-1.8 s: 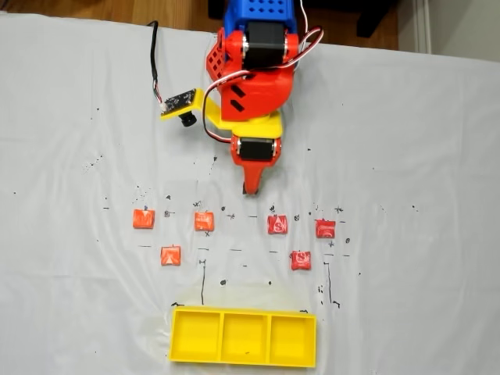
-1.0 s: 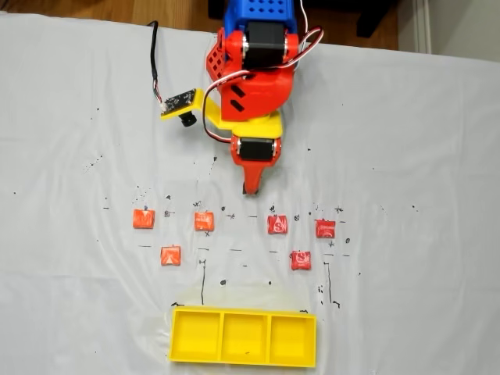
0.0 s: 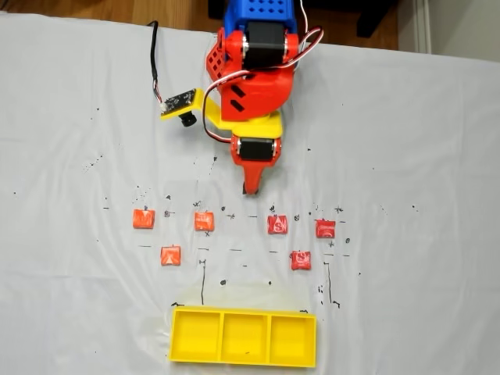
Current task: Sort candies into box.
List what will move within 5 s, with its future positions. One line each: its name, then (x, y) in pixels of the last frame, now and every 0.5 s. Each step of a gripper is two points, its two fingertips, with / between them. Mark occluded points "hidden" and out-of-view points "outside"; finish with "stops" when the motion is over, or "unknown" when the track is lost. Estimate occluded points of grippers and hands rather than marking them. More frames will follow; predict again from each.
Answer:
gripper: (257, 188)/(257, 188) (257, 188)/(257, 188) (257, 188)/(257, 188) (279, 175)/(279, 175) (304, 179)/(305, 179) (342, 192)/(342, 192) (350, 219)/(369, 218) (348, 225)/(399, 220) (354, 226)/(410, 219) (354, 240)/(411, 232) (352, 248)/(390, 241)

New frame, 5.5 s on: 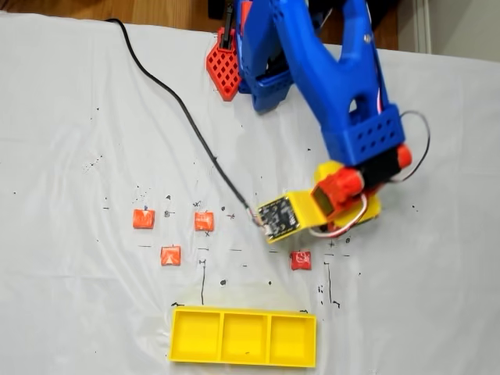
gripper: (357, 245)/(373, 241) (342, 277)/(361, 275) (318, 334)/(340, 334) (317, 352)/(337, 352) (313, 366)/(333, 366) (313, 368)/(367, 367) (315, 338)/(319, 338) (323, 285)/(324, 285) (319, 278)/(361, 273) (321, 280)/(368, 275) (330, 296)/(364, 291)

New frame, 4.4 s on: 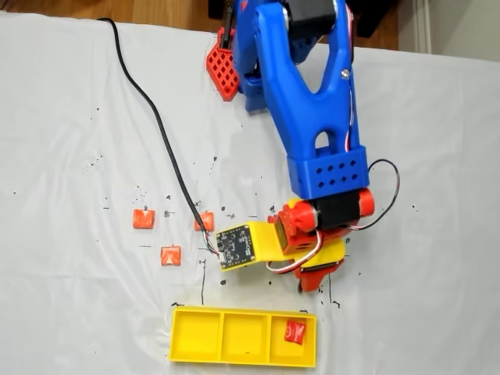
red wrapped candy: hidden hidden hidden (280, 303) (254, 327) hidden hidden (248, 326) stops
gripper: (319, 282)/(368, 277) (330, 295)/(367, 290) (331, 297)/(347, 295) (326, 299)/(343, 297) (272, 350)/(290, 351) (258, 355)/(275, 357) (263, 355)/(283, 358) (264, 349)/(324, 355) (269, 299)/(270, 299) (277, 236)/(299, 234) (285, 231)/(334, 223)

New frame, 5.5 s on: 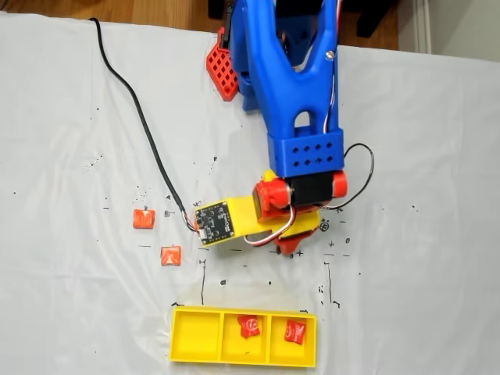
red wrapped candy: hidden hidden hidden (206, 312) hidden hidden hidden hidden (186, 338) stops
gripper: (292, 241)/(339, 232) (294, 247)/(312, 245) (285, 257)/(305, 255) (215, 319)/(237, 321) (202, 355)/(223, 358) (204, 352)/(224, 354) (204, 353)/(264, 361) (201, 339)/(203, 339) (200, 268)/(200, 268) (200, 245)/(229, 243) (199, 242)/(244, 236)

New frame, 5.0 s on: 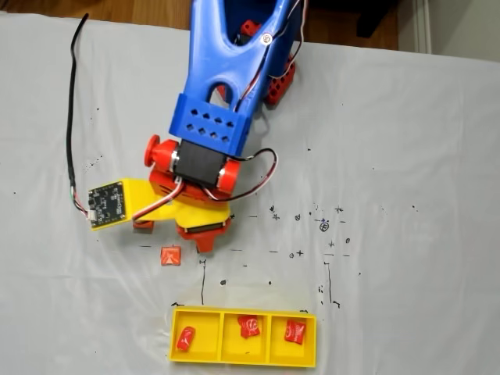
orange wrapped candy: hidden hidden hidden hidden hidden (286, 331) (292, 334) (285, 347) (279, 348) stops
gripper: (199, 242)/(244, 236) (198, 241)/(241, 234) (204, 244)/(238, 239) (207, 253)/(224, 250) (248, 296)/(268, 295) (296, 353)/(317, 352) (309, 358)/(329, 357) (310, 364)/(362, 361) (308, 354)/(340, 352) (260, 309)/(260, 309) (200, 274)/(203, 273)

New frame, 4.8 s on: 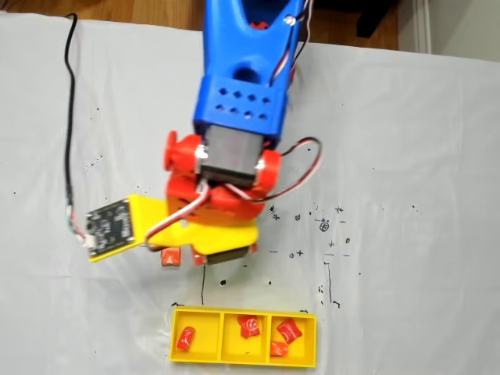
orange wrapped candy: (170, 255) hidden hidden hidden hidden hidden hidden (216, 318) (223, 323) (231, 328) (234, 337)
gripper: (219, 270)/(219, 270) (180, 276)/(200, 271) (167, 278)/(202, 268) (171, 279)/(207, 270) (176, 284)/(214, 276) (176, 287)/(196, 283) (180, 294)/(199, 292) (216, 329)/(238, 329) (243, 351)/(265, 351) (251, 352)/(272, 352) (251, 353)/(288, 353)

